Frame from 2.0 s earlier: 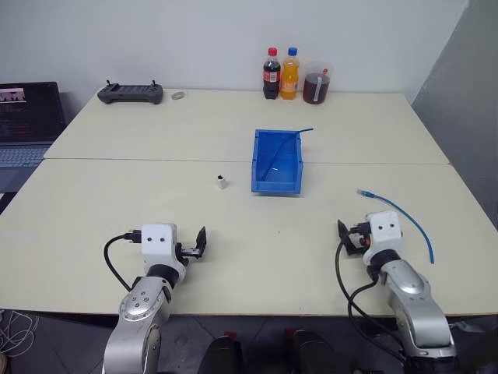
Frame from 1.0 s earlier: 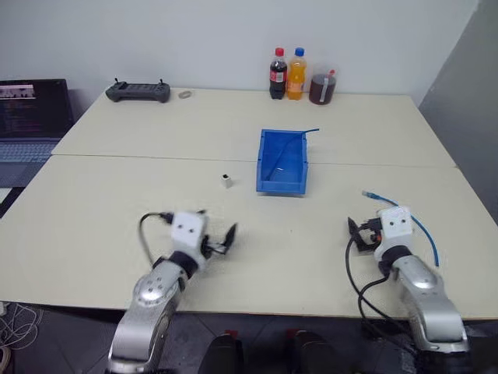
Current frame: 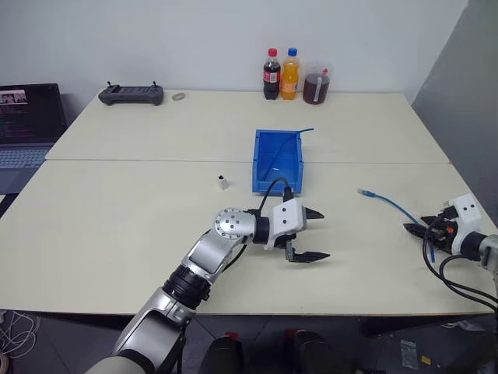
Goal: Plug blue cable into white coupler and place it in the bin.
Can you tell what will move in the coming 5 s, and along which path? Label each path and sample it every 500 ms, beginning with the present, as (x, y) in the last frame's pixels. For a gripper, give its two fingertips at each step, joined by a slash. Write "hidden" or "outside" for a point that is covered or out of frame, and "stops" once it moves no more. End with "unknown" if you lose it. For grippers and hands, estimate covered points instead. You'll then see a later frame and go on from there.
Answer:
blue network cable: (403, 214) (402, 214) (348, 212) (296, 231) (286, 236) (286, 236) (286, 236) (295, 214) (320, 170) (358, 184) (366, 187)
left gripper: (324, 217)/(331, 255) (321, 208)/(328, 246) (256, 231)/(272, 264) (205, 254)/(235, 274) (211, 242)/(236, 263) (228, 222)/(241, 248) (237, 231)/(242, 248) (249, 223)/(251, 230) (274, 199)/(277, 203) (293, 212)/(295, 216) (299, 214)/(300, 218)
right gripper: (403, 224)/(420, 217) (405, 222)/(410, 218) (351, 216)/(352, 213) (302, 237)/(304, 231) (295, 248)/(300, 230) (300, 252)/(307, 224) (304, 251)/(315, 224) (302, 245)/(315, 220) (293, 231)/(305, 212) (293, 212)/(296, 207) (291, 212)/(294, 209)

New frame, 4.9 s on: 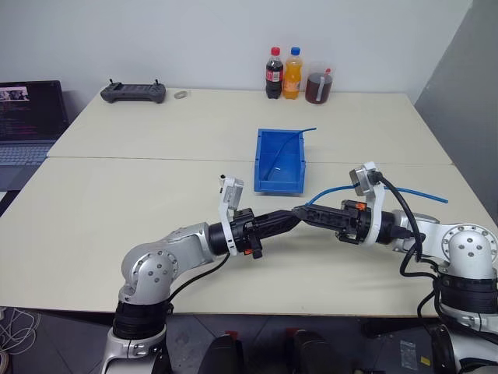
blue network cable: (367, 187) (363, 188) (363, 189) (358, 188) (365, 184) (360, 182) (364, 183) (367, 184) (370, 186) (356, 185) (342, 183)
white coupler: (223, 182) (223, 182) (223, 182) (223, 182) (223, 182) (223, 182) (223, 181) (223, 180) (221, 178) (235, 200) (248, 222)
left gripper: (299, 213)/(300, 218) (298, 215)/(300, 219) (299, 216)/(301, 220) (290, 217)/(301, 228) (250, 224)/(266, 243) (202, 194)/(227, 210) (207, 188)/(228, 200) (213, 181)/(228, 190) (219, 177)/(226, 182) (234, 198)/(240, 205) (250, 219)/(254, 228)
right gripper: (291, 211)/(293, 208) (293, 214)/(296, 210) (296, 214)/(298, 210) (293, 213)/(296, 210) (301, 209)/(303, 206) (297, 205)/(300, 202) (299, 206)/(302, 203) (302, 207)/(304, 204) (303, 209)/(306, 206) (292, 212)/(294, 208) (280, 215)/(282, 211)

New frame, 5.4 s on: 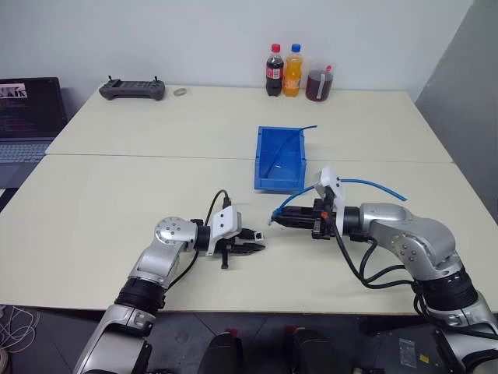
blue network cable: (331, 182) (320, 192) (312, 199) (309, 200) (307, 201) (307, 200) (302, 195) (296, 192) (290, 195) (299, 186) (317, 129)
white coupler: (259, 239) (259, 240) (258, 242) (258, 242) (258, 243) (257, 243) (256, 242) (255, 243) (253, 244) (258, 234) (271, 172)
left gripper: (262, 235)/(265, 247) (262, 237)/(265, 248) (261, 238)/(265, 250) (261, 238)/(264, 250) (260, 238)/(264, 251) (260, 239)/(263, 252) (259, 239)/(262, 250) (259, 238)/(262, 250) (256, 240)/(260, 251) (250, 223)/(259, 245) (234, 191)/(258, 212)
right gripper: (271, 218)/(273, 213) (265, 229)/(268, 223) (261, 235)/(263, 229) (259, 236)/(261, 230) (257, 238)/(259, 231) (257, 238)/(259, 231) (255, 237)/(257, 231) (253, 239)/(254, 233) (250, 242)/(251, 235) (256, 227)/(259, 221) (273, 162)/(274, 158)

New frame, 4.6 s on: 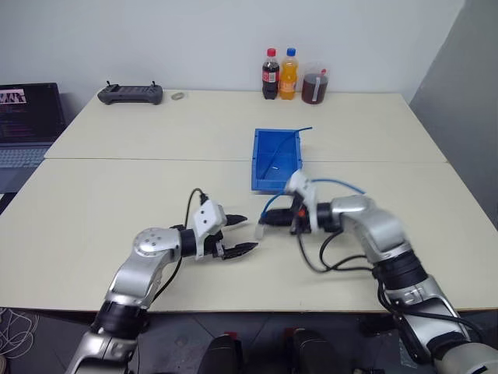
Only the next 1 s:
blue network cable: (302, 183) (321, 115) (312, 127)
white coupler: (259, 231) (274, 157) (274, 171)
left gripper: (248, 218)/(258, 244) (230, 184)/(258, 204) (230, 190)/(258, 209)
right gripper: (258, 223)/(261, 217) (276, 146)/(278, 143) (280, 145)/(282, 141)

